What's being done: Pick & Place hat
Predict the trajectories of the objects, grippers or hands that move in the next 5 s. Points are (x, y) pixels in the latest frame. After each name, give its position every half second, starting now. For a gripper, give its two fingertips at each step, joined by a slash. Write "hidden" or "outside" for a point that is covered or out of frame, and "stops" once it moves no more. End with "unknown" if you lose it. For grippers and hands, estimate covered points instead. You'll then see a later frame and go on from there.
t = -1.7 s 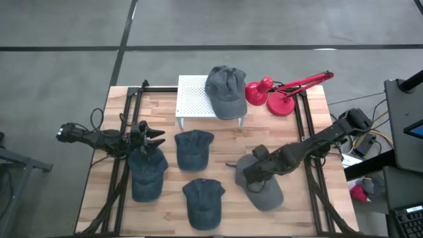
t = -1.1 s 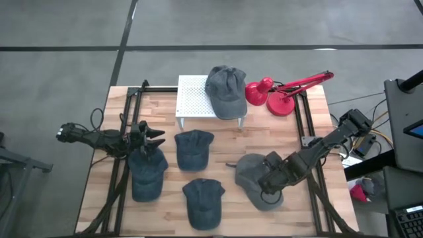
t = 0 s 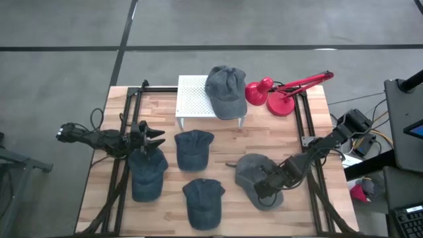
gray baseball cap: (258, 181) (258, 178) (257, 177) (254, 178) (253, 175) (245, 161) (239, 127) (236, 96) (230, 86) (228, 80) (229, 82)
robot's right gripper: (262, 192)/(274, 185) (256, 181)/(268, 174) (253, 185)/(264, 176) (255, 180)/(260, 177) (257, 177)/(257, 177) (253, 163)/(253, 163) (249, 131)/(249, 131) (240, 100)/(240, 100) (233, 86)/(233, 86) stops

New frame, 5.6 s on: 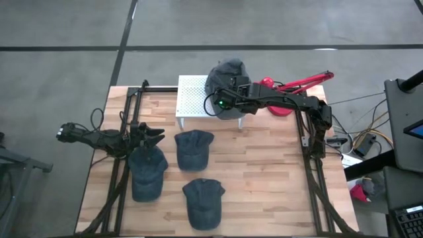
robot's left gripper: (164, 131)/(165, 136) (164, 131)/(165, 136) (164, 131)/(165, 136) (164, 131)/(165, 136) (164, 131)/(165, 136) (164, 131)/(165, 136) (164, 131)/(165, 136) (164, 131)/(165, 135) (163, 128)/(162, 135) (166, 134)/(169, 140) (156, 145)/(164, 149)
robot's right gripper: (233, 91)/(233, 91) (232, 90)/(235, 90) (229, 81)/(235, 80) (231, 76)/(237, 76) (238, 72)/(241, 72) (242, 76)/(244, 75) (242, 69)/(244, 68) (235, 87)/(236, 86) (239, 116)/(240, 115) (245, 128)/(245, 128) (252, 133)/(252, 132)

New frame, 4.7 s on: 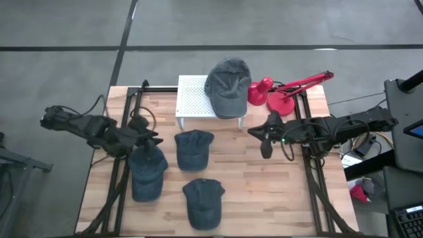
blue baseball cap: (147, 173) (147, 173) (147, 173) (147, 173) (147, 173) (150, 170) (154, 168) (155, 167) (153, 163) (160, 143) (170, 112)
robot's left gripper: (162, 135)/(167, 141) (154, 157)/(162, 160) (150, 167)/(159, 168) (148, 167)/(158, 169) (147, 172)/(156, 173) (147, 174)/(155, 174) (159, 167)/(160, 167) (159, 168)/(159, 168) (154, 162)/(155, 162) (162, 138)/(162, 138) (163, 99)/(163, 99)

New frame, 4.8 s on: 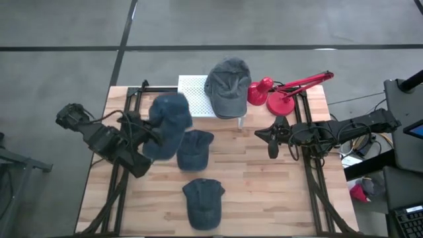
blue baseball cap: (167, 126) (173, 92) (181, 80) (190, 83) (188, 87) (191, 90) stops
robot's left gripper: (162, 116)/(162, 116) (168, 76)/(168, 76) (180, 70)/(180, 70) (185, 73)/(185, 73) (187, 77)/(187, 77) (192, 82)/(192, 82) (195, 84)/(195, 84) (194, 83)/(198, 84) (193, 81)/(202, 83) (191, 80)/(203, 82) (188, 77)/(201, 79)

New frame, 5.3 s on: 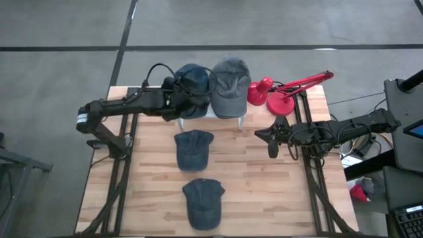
blue baseball cap: (193, 150) (193, 150) (193, 150) (193, 150) (193, 151) (194, 152) (195, 156) (186, 156) (188, 143) (192, 102) (193, 81)
robot's left gripper: (188, 79)/(201, 85) (192, 116)/(202, 123) (197, 138)/(209, 141) (196, 146)/(208, 148) (193, 145)/(204, 145) (191, 150)/(202, 150) (198, 157)/(202, 157) (190, 155)/(192, 155) (189, 143)/(190, 143) (190, 98)/(192, 98) (192, 74)/(194, 74)

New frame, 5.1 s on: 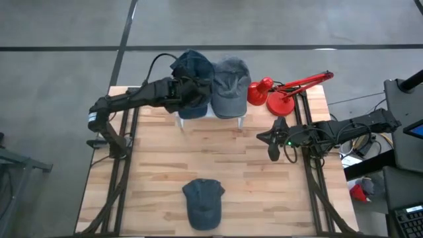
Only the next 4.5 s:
blue baseball cap: (193, 79) (192, 83) (192, 85) stops
robot's left gripper: (193, 75)/(195, 74) (192, 78)/(194, 78) (193, 82)/(195, 82) (193, 83)/(195, 83) (191, 83)/(193, 83) (191, 83)/(193, 83) (191, 82)/(197, 82) (191, 79)/(201, 80) (193, 73)/(203, 74) (189, 94)/(200, 97)

